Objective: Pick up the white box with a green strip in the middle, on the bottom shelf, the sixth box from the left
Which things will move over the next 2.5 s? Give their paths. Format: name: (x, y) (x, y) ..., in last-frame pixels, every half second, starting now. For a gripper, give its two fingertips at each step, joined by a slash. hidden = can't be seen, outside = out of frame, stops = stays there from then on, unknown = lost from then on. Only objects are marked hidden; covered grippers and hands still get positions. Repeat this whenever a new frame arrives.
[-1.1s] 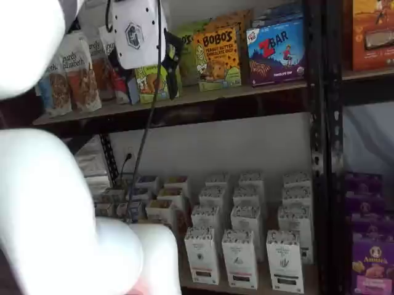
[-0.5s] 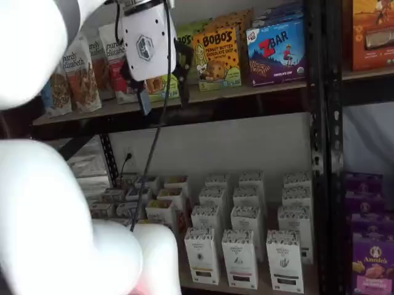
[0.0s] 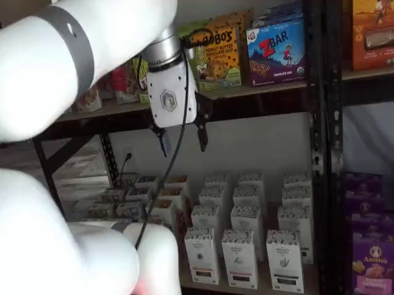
gripper: (170, 150)/(203, 145) (185, 187)/(216, 184) (202, 223)/(231, 221) (215, 238)/(243, 238) (226, 244)/(253, 244) (230, 249)/(256, 250)

